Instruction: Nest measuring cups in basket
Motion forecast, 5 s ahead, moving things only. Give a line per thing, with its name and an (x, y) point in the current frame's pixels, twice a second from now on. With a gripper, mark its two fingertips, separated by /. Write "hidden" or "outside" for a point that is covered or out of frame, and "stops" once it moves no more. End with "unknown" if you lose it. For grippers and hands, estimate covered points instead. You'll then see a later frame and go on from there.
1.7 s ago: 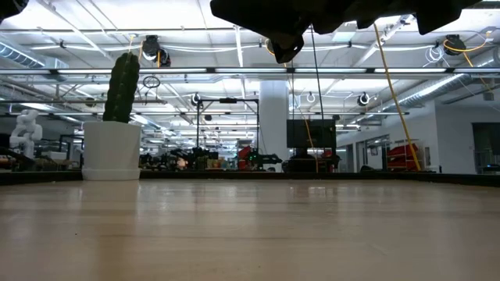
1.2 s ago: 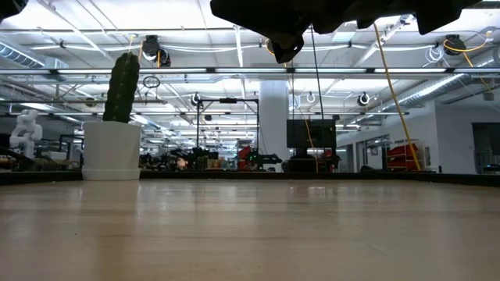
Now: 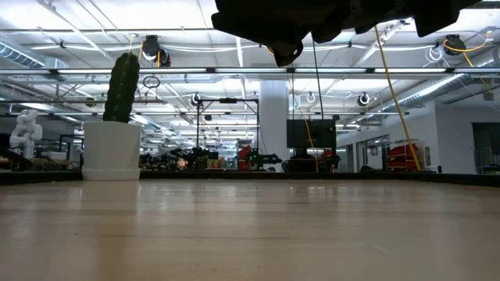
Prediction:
robot's left gripper: outside outside outside (90, 66)/(90, 66) (179, 46)/(179, 46) (180, 88)/(180, 88) (152, 92)/(152, 92) (139, 86)/(138, 86) (131, 83)/(131, 83) (130, 77)/(129, 77) (130, 76)/(129, 75)
robot's right gripper: (213, 5)/(211, 22) (212, 3)/(211, 19) outside/(225, 1) (286, 22)/(286, 24) (348, 52)/(348, 52) (380, 85)/(380, 85) (394, 90)/(394, 90) (399, 71)/(399, 71) (413, 54)/(413, 54) (411, 55)/(411, 55) (400, 70)/(400, 70)

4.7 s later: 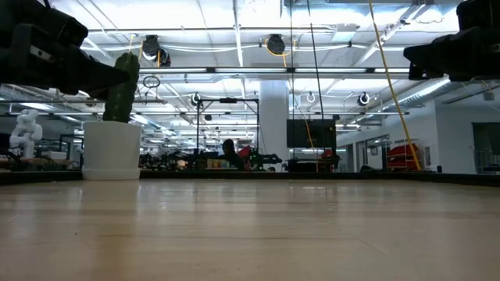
robot's left gripper: (129, 77)/(129, 77) (130, 75)/(129, 75) (127, 87)/(127, 87) (122, 66)/(122, 66) (128, 80)/(127, 80) (128, 88)/(128, 88) stops
robot's right gripper: (407, 67)/(407, 67) (395, 71)/(395, 71) stops

